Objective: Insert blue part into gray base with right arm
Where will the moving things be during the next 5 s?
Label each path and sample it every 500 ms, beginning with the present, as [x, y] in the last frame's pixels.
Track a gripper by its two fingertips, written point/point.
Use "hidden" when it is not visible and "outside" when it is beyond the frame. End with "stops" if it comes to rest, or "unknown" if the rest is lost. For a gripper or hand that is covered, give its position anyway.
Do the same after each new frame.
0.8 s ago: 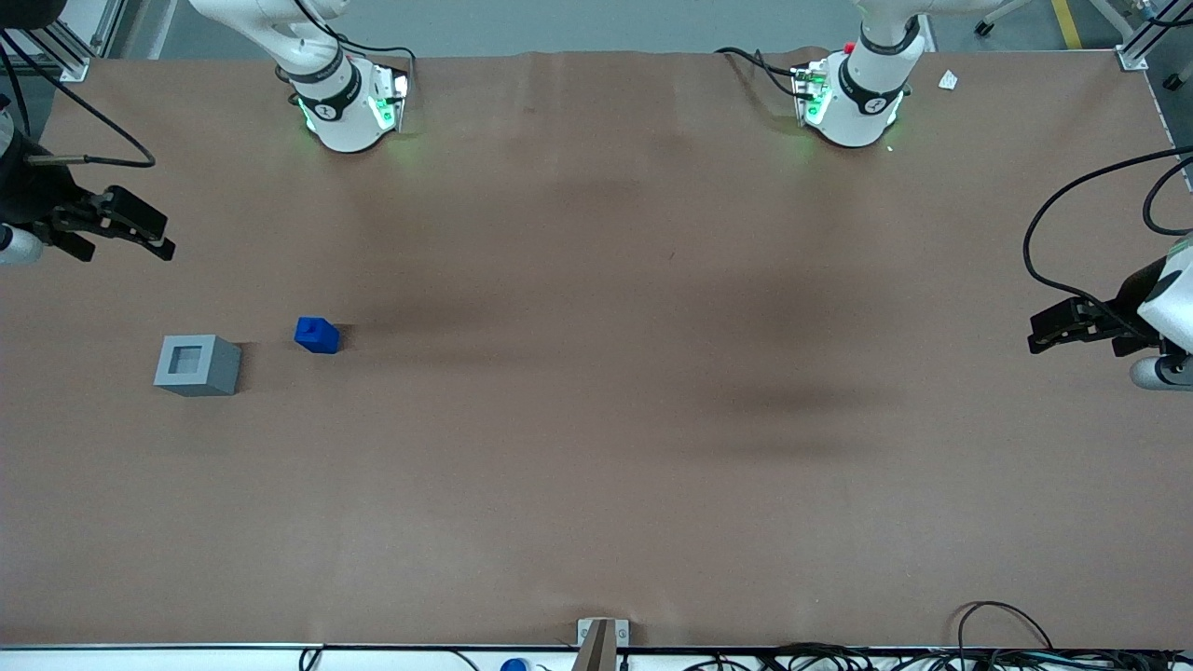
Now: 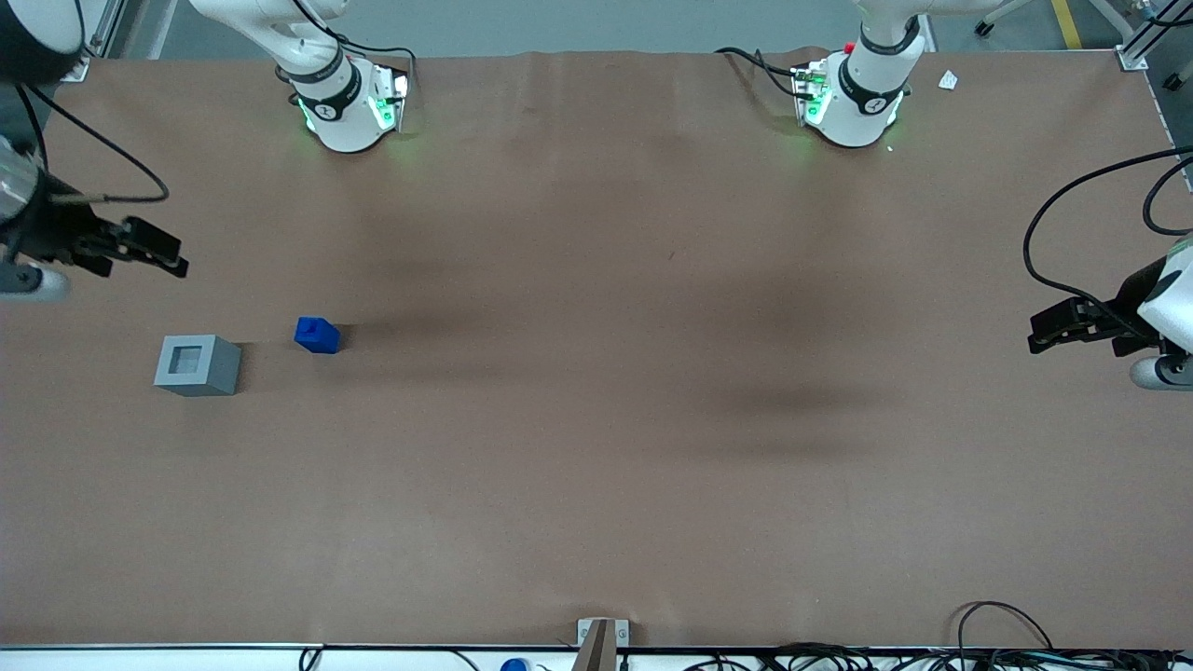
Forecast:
blue part: [317, 335] [317, 335] [317, 335] [317, 335] [318, 336] [319, 337] [320, 337] [263, 356] [223, 360] [191, 358] [159, 356]
gripper: [117, 274]/[186, 274] [194, 344]/[251, 345] [244, 337]/[294, 339] [263, 327]/[307, 331] [291, 329]/[332, 333] [296, 327]/[334, 330] [306, 329]/[330, 331] [257, 350]/[283, 353] [177, 356]/[205, 356] [155, 356]/[182, 354] [141, 351]/[168, 349]

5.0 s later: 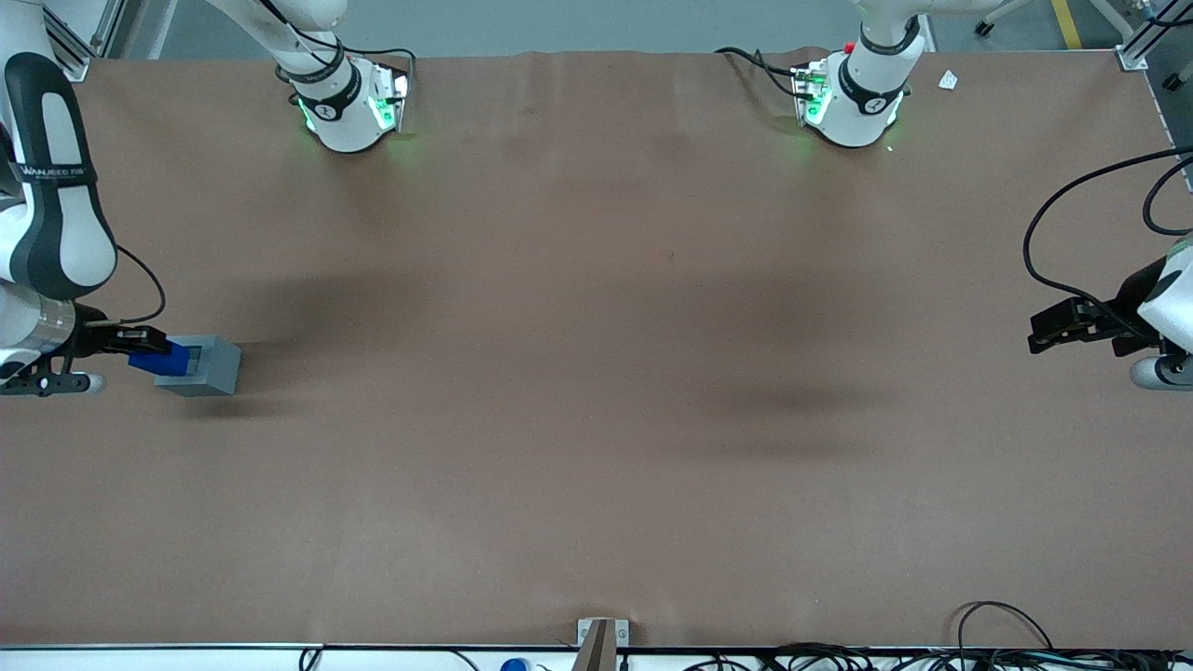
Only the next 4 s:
gripper: [141, 351]/[168, 349] [148, 348]/[175, 347] [152, 344]/[178, 343] [151, 347]/[178, 346] [155, 352]/[182, 351] [127, 338]/[177, 336] [86, 276]/[149, 276] [122, 225]/[193, 227] [115, 208]/[185, 209]

